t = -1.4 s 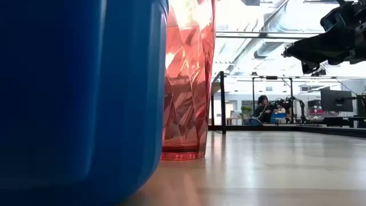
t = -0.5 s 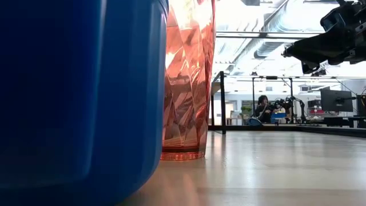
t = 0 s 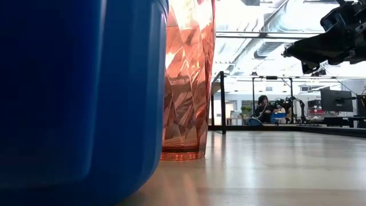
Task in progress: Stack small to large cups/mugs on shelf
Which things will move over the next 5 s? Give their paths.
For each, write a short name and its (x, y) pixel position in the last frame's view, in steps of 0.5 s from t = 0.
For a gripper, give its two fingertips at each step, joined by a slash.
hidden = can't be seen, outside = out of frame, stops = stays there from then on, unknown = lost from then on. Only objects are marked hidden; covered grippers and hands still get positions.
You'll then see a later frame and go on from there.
robot's left gripper: (84, 22)/(74, 14) (84, 22)/(74, 14) (88, 25)/(80, 19) (87, 6)/outside (87, 4)/outside (80, 17)/outside outside outside (85, 14)/outside (85, 32)/(78, 17) (85, 33)/(78, 18)
robot's right gripper: (293, 47)/(286, 52) (293, 47)/(286, 52) (291, 41)/(286, 51) (288, 28)/(284, 39) (284, 40)/(282, 51) outside/(289, 5) outside/(252, 7) (228, 2)/(226, 13) outside/(218, 5) (217, 3)/(216, 17) outside/(198, 0)

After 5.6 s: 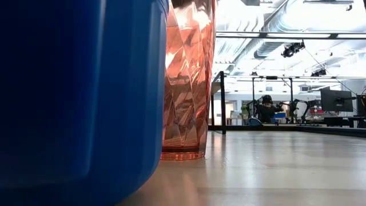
pink translucent faceted cup: (181, 74) (181, 74) (180, 74) (180, 67) (183, 46) (196, 37) (197, 41) (195, 49) (193, 56) (194, 57) (196, 57)
robot's left gripper: (85, 47)/(80, 33) (85, 48)/(80, 34) (85, 48)/(80, 35) (85, 48)/(80, 34) (85, 48)/(80, 34) (86, 49)/(80, 35) (88, 49)/(83, 36) (90, 50)/(86, 36) stops
robot's right gripper: outside/(177, 4) (178, 13)/(178, 26) (174, 27)/(175, 41) (183, 50)/(183, 51) (183, 25)/(183, 25) (201, 23)/(201, 23) (201, 36)/(201, 36) (205, 43)/(205, 43) (202, 49)/(202, 49) (203, 52)/(203, 52) (206, 49)/(206, 49)

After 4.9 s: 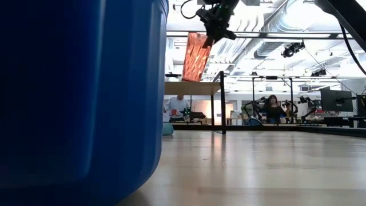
robot's right gripper: (205, 49)/(205, 49) (205, 49)/(205, 49) (205, 49)/(205, 49) (205, 49)/(205, 49) (204, 48)/(205, 49) (203, 47)/(206, 50) (201, 46)/(204, 49) (201, 46)/(205, 49) (198, 49)/(202, 52) (196, 47)/(200, 51) (194, 46)/(198, 50)

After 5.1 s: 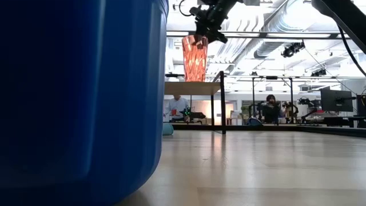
robot's left gripper: (91, 50)/(87, 37) (88, 49)/(84, 34) (71, 29)/(67, 11) outside outside outside (88, 25)/(79, 9) (89, 34)/(82, 19) (89, 39)/(84, 30) (88, 39)/(88, 39) (117, 18)/(117, 17)
robot's right gripper: (193, 45)/(197, 49) (195, 37)/(198, 41) outside outside outside outside outside/(261, 11) (252, 6)/(248, 18) (247, 6)/(243, 17) (245, 6)/(242, 18) (243, 10)/(239, 21)

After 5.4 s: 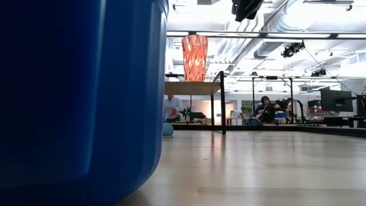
robot's left gripper: (137, 13)/(137, 13) (148, 22)/(148, 22) (148, 41)/(148, 41) (151, 40)/(151, 40) (150, 41)/(150, 41) (149, 41)/(149, 41) (148, 41)/(148, 41) (149, 41)/(149, 41) (149, 46)/(151, 45) (151, 47)/(152, 47) (153, 46)/(154, 46)
robot's right gripper: (243, 10)/(239, 20) (238, 9)/(236, 19) (242, 5)/(239, 15) (241, 6)/(238, 16) (243, 3)/(240, 13) (243, 1)/(241, 12) stops

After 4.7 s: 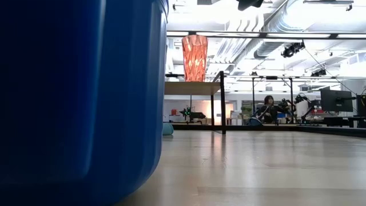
robot's left gripper: (153, 46)/(154, 46) (153, 46)/(154, 46) (152, 44)/(153, 44) (152, 43)/(154, 43) (152, 43)/(153, 43) (150, 45)/(152, 44) (151, 40)/(152, 40) (145, 28)/(146, 27) outside outside outside
robot's right gripper: outside/(242, 10) outside/(242, 10) outside/(242, 10) outside/(242, 10) outside/(242, 10) outside/(242, 10) outside/(242, 10) outside/(242, 10) outside/(232, 5) outside outside

